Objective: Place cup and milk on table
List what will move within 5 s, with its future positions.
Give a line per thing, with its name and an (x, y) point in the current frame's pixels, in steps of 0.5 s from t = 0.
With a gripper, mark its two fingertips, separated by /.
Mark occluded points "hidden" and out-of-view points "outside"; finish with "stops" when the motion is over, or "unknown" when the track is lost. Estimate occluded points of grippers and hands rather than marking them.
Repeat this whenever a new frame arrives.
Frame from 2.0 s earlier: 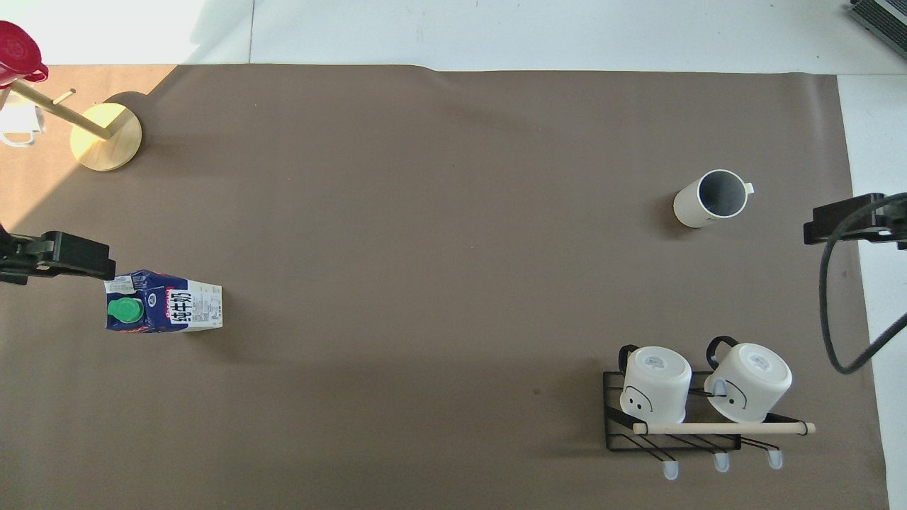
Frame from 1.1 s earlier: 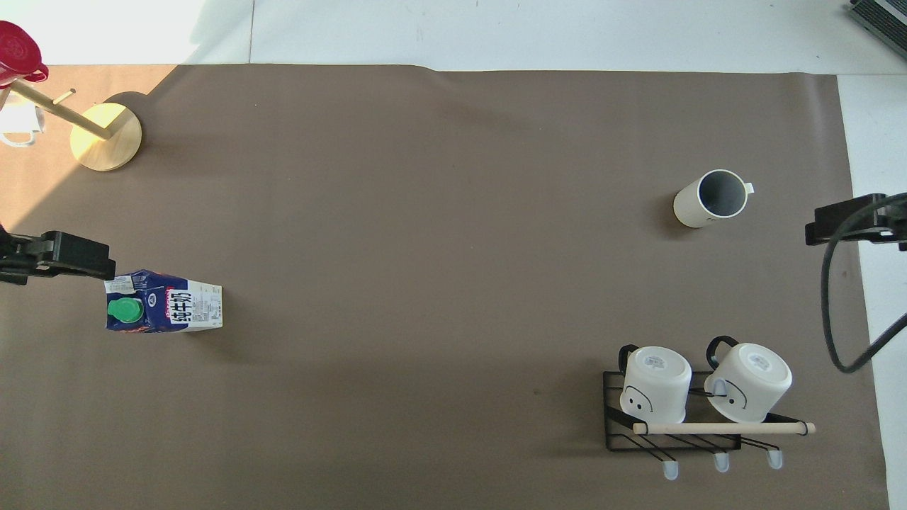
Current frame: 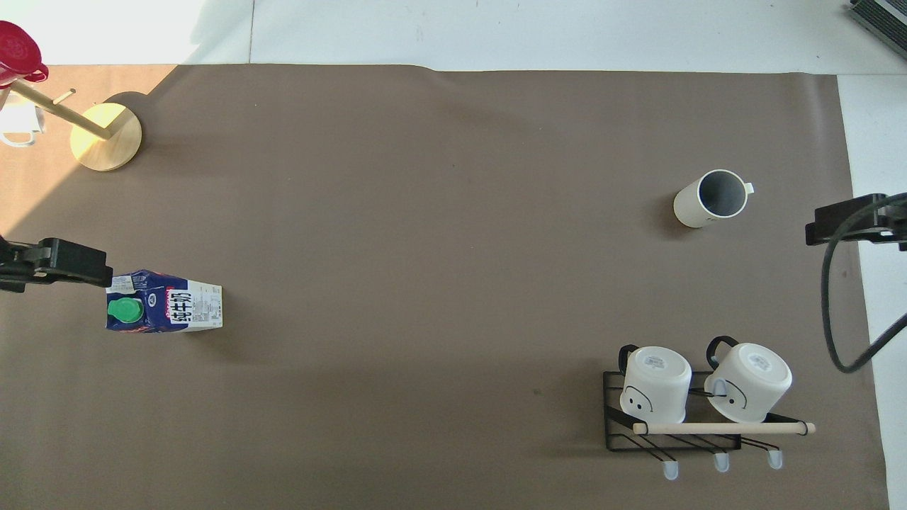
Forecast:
white cup with dark interior: (711, 198) (711, 198) (711, 198) (711, 198) (711, 198) (711, 198) (711, 198) (711, 198) (711, 198) (710, 195) (632, 217)
robot's left gripper: (102, 276)/(22, 282) (102, 297)/(24, 305) (104, 295)/(29, 304) (120, 283)/(49, 291) stops
robot's right gripper: (902, 239)/(814, 234) (902, 239)/(814, 234) (902, 239)/(814, 234) (887, 210)/(802, 204) (832, 195)/(759, 190) (772, 200)/(711, 194) (741, 198)/(686, 194) (727, 201)/(676, 201) (717, 200)/(680, 201) (694, 197)/(691, 197) (609, 210)/(606, 209)

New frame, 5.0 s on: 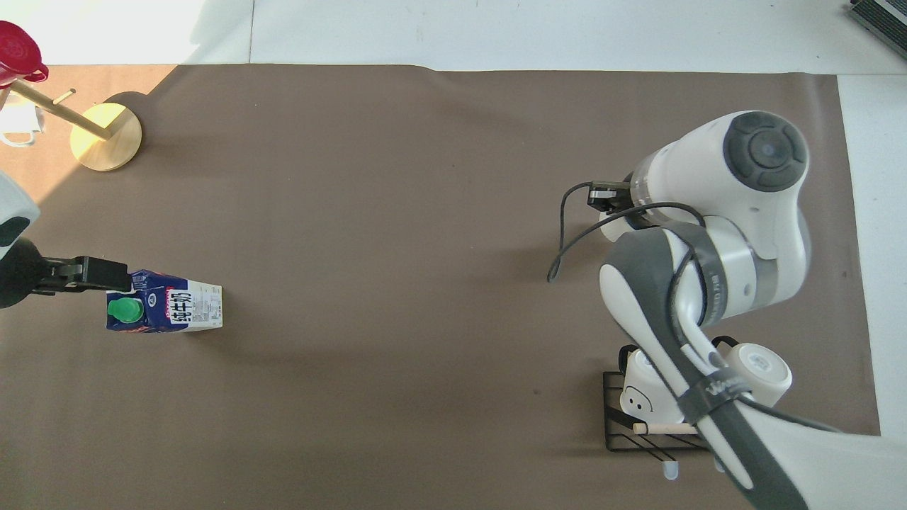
white cup with dark interior: (632, 217) hidden (434, 300) (431, 303) (426, 307) hidden (424, 309) stops
blue and white milk carton: (163, 303) (163, 303) (163, 303) (163, 303) (163, 303) (163, 303) (161, 302) (158, 303) (154, 300) (221, 292) (272, 299)
robot's left gripper: (123, 282)/(54, 286) (127, 293)/(59, 299) (136, 292)/(71, 291) (143, 296)/(79, 293) (153, 301)/(92, 298) (155, 301)/(94, 294) (157, 304)/(101, 297) (150, 303)/(115, 298) (135, 290)/(101, 287) (220, 287)/(183, 288) (277, 296)/(242, 299)
robot's right gripper: (614, 208)/(611, 208) (505, 247)/(502, 246) (432, 281)/(430, 280) (410, 293)/(407, 292) (414, 302)/(393, 297) (439, 277)/(382, 260) (609, 241)/(539, 217) (770, 232)/(691, 213) (874, 229)/(792, 212) (884, 218)/(799, 203) (886, 219)/(801, 204)

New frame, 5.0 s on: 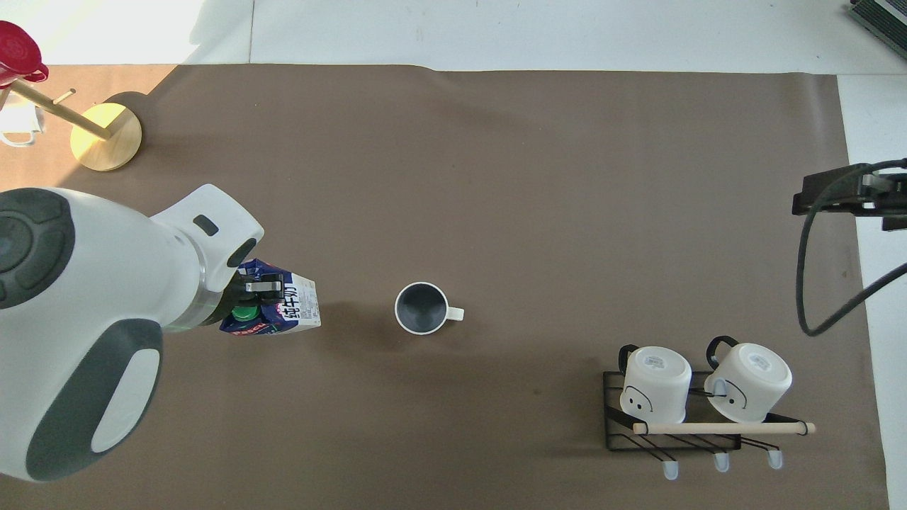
blue and white milk carton: (271, 299) (301, 308) (323, 313) (331, 315) (346, 317) stops
robot's left gripper: (275, 296)/(240, 298) (316, 305)/(283, 308) (328, 308)/(297, 311) (342, 312)/(311, 316) (357, 313)/(306, 319) (329, 290)/(263, 300) (191, 259)/(113, 261) (126, 275)/(41, 271) (124, 283)/(38, 279) (104, 281)/(17, 280) (104, 281)/(20, 282)
robot's right gripper: (886, 219)/(801, 204) (905, 221)/(820, 204) outside/(824, 205) (897, 237)/(811, 222) (880, 238)/(794, 225) (892, 240)/(806, 225) stops

